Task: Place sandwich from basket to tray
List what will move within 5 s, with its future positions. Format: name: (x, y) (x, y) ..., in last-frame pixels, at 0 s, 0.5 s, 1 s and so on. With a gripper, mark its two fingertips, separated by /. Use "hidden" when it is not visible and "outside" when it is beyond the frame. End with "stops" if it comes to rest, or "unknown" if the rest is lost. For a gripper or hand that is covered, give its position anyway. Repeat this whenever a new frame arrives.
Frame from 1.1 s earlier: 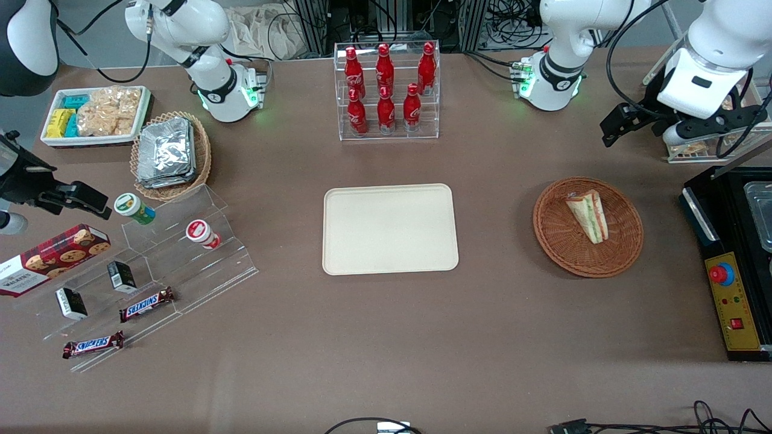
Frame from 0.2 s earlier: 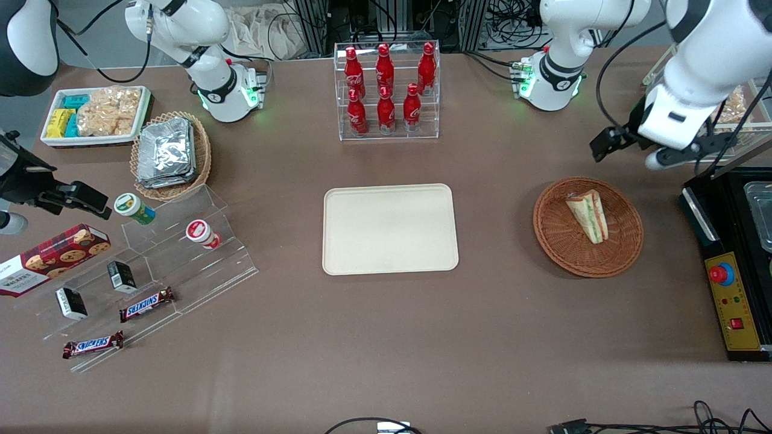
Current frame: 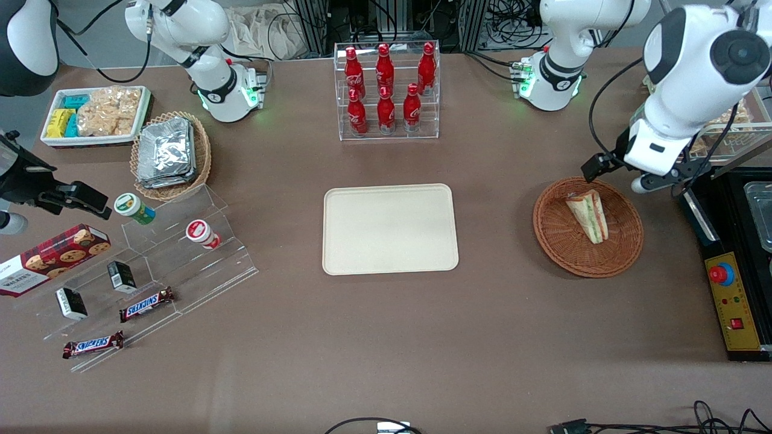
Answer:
triangular sandwich: (589, 215) (589, 215) (589, 215) (589, 215) (589, 215) (593, 211) (603, 197) (560, 186) (518, 176) (481, 183) (452, 213)
gripper: (590, 178)/(627, 166) (581, 199)/(612, 187) (580, 209)/(609, 198) (575, 215)/(603, 204) (580, 215)/(593, 209) (588, 211)/(594, 209) (618, 182)/(625, 180) (648, 146)/(656, 144) (564, 153)/(572, 152) (466, 148)/(474, 148) (444, 191)/(450, 191)

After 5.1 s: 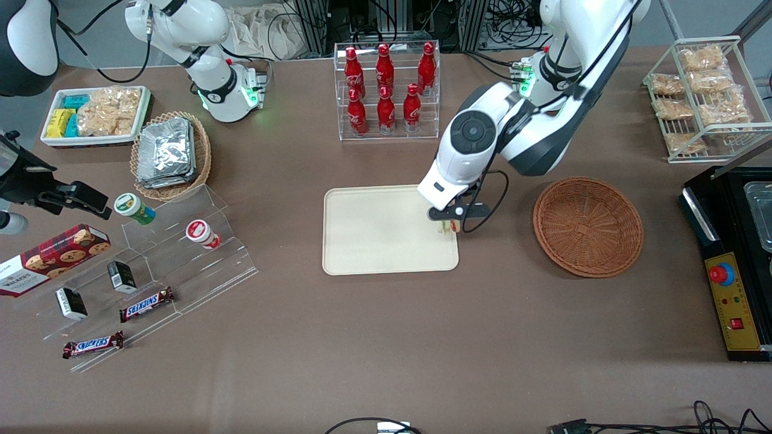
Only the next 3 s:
gripper: (443, 197)/(450, 196) (434, 212)/(440, 212) (437, 219)/(442, 218) (428, 220)/(450, 217) (424, 220)/(455, 216) (435, 224)/(469, 218) (498, 193)/(542, 186)

